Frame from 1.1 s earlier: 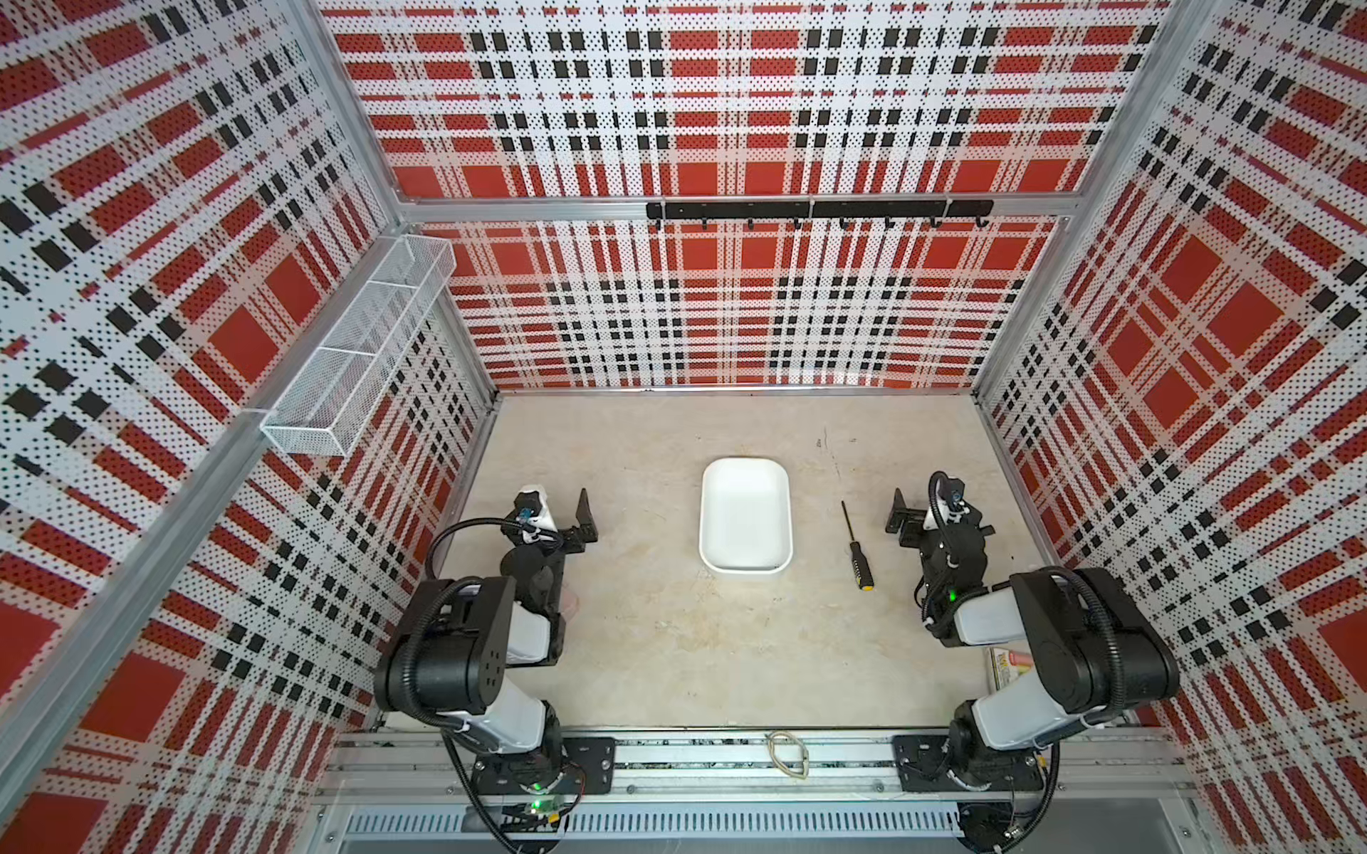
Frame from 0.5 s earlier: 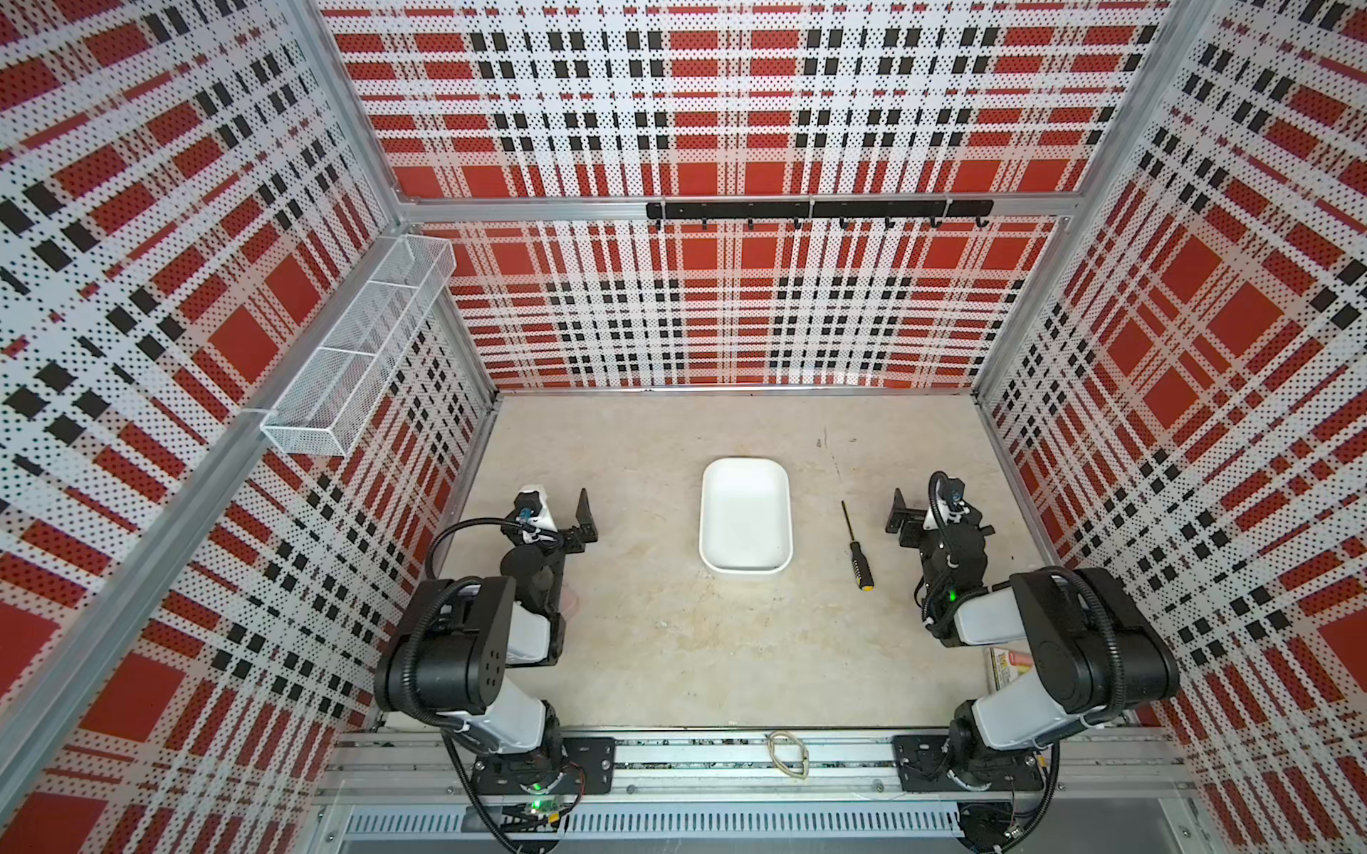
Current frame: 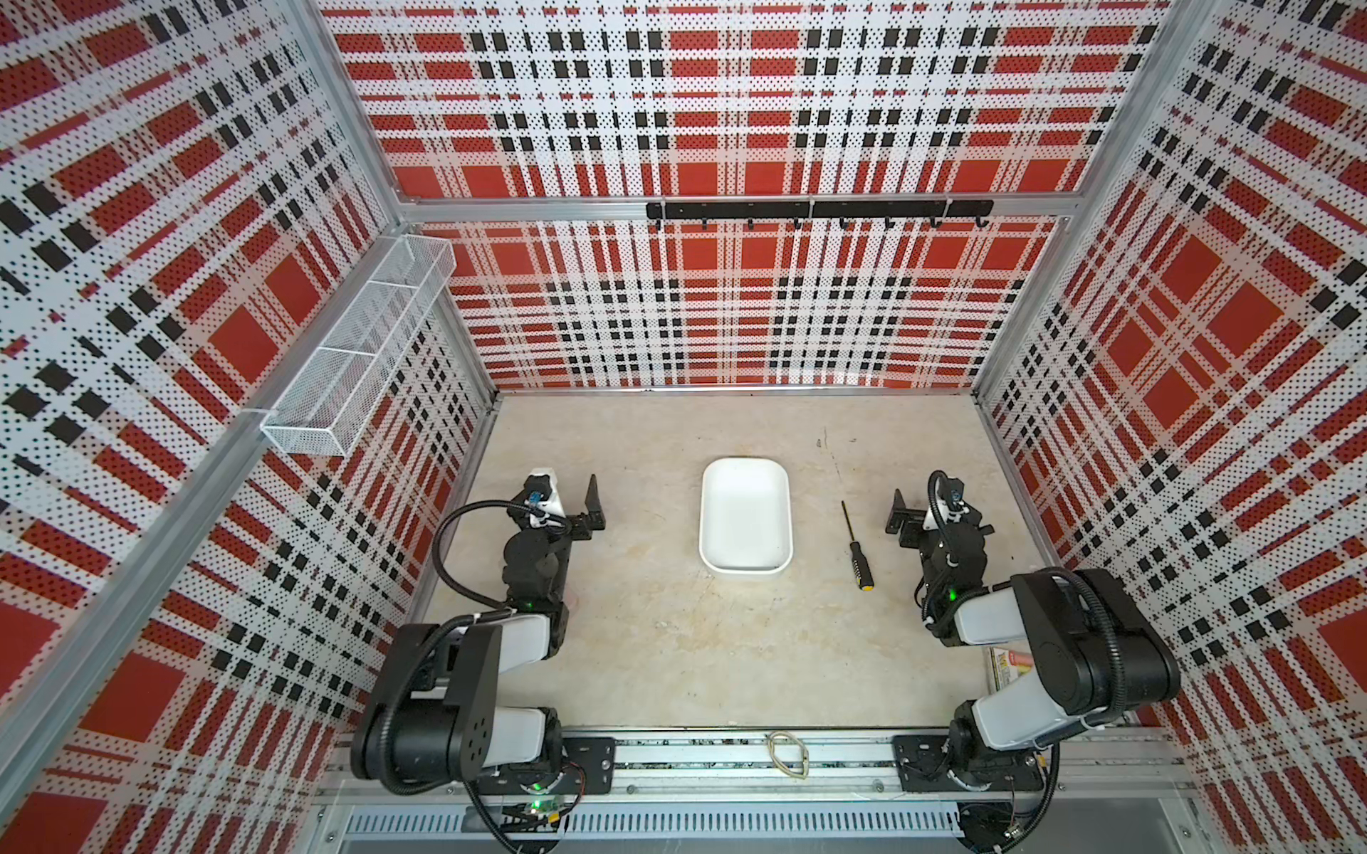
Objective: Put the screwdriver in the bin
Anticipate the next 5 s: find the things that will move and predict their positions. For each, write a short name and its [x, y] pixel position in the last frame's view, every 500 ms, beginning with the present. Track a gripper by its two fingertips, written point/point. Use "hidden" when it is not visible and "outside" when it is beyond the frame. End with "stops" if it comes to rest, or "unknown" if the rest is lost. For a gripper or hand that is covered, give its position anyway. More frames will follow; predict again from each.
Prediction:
black screwdriver with yellow end: [857, 549] [857, 549] [857, 549] [857, 549] [856, 548] [854, 542] [854, 536] hidden hidden [745, 527] [745, 532]
left gripper: [592, 474]/[545, 474] [636, 474]/[591, 470] [672, 479]/[629, 472] [685, 487]/[645, 481] stops
right gripper: [897, 487]/[946, 487] [863, 509]/[904, 501] [836, 537]/[872, 523] [834, 563]/[865, 549] [844, 565]/[864, 554] [849, 559]/[863, 550] [815, 540]/[829, 531] [731, 512]/[743, 504] [725, 535]/[740, 528] [735, 549]/[750, 544] [736, 555]/[753, 551]

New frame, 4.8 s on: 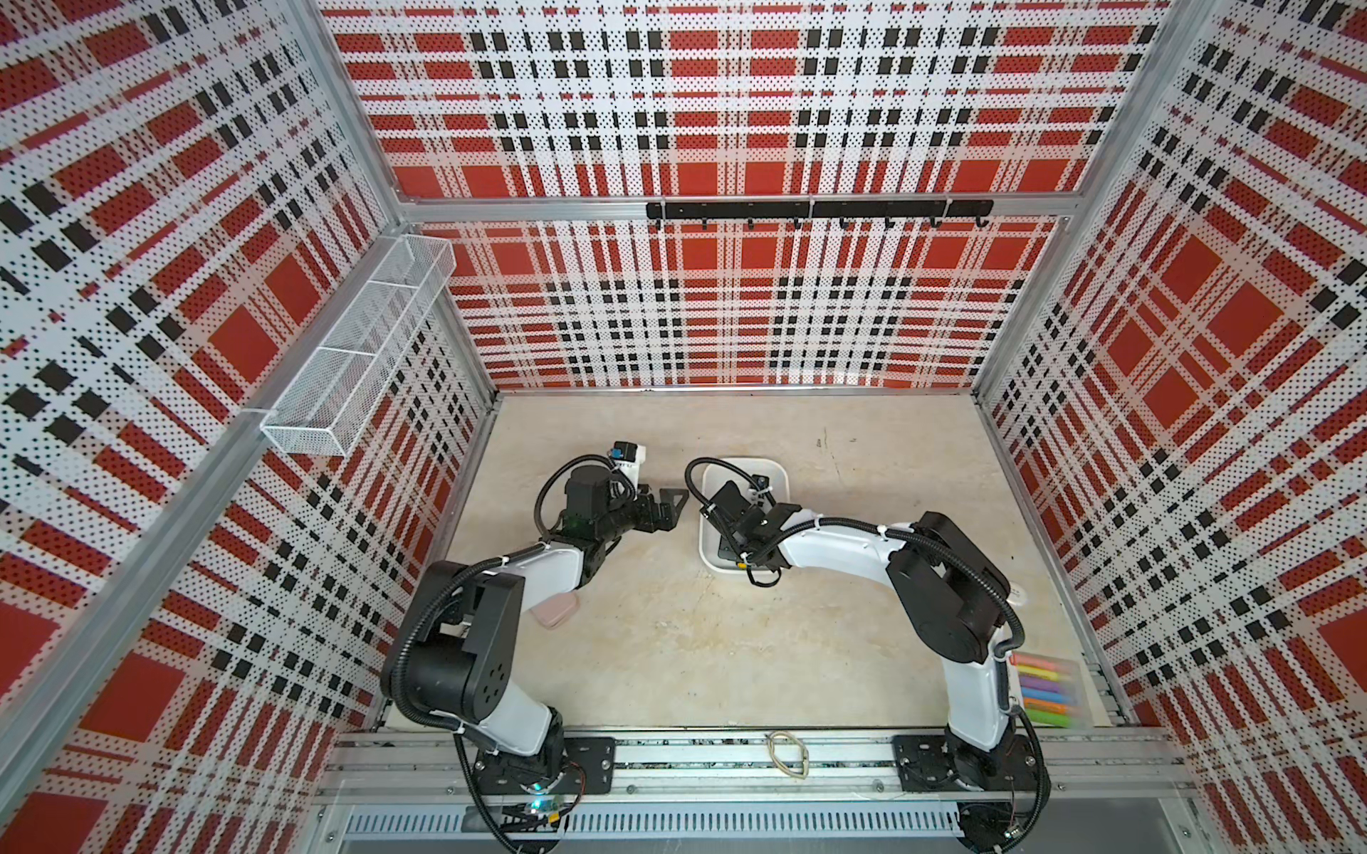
left gripper: [690, 491]/[649, 485] [690, 491]/[649, 485] [690, 491]/[649, 485] [679, 480]/[636, 475] [651, 478]/[605, 474] [610, 480]/[564, 478] [592, 482]/[543, 480] stops
right gripper: [737, 555]/[752, 551] [735, 555]/[754, 551] [726, 551]/[760, 544] [835, 528]/[870, 522] [892, 517]/[932, 512] [916, 513]/[962, 512] [914, 504]/[961, 504] [905, 497]/[954, 497] [901, 492]/[950, 492] stops

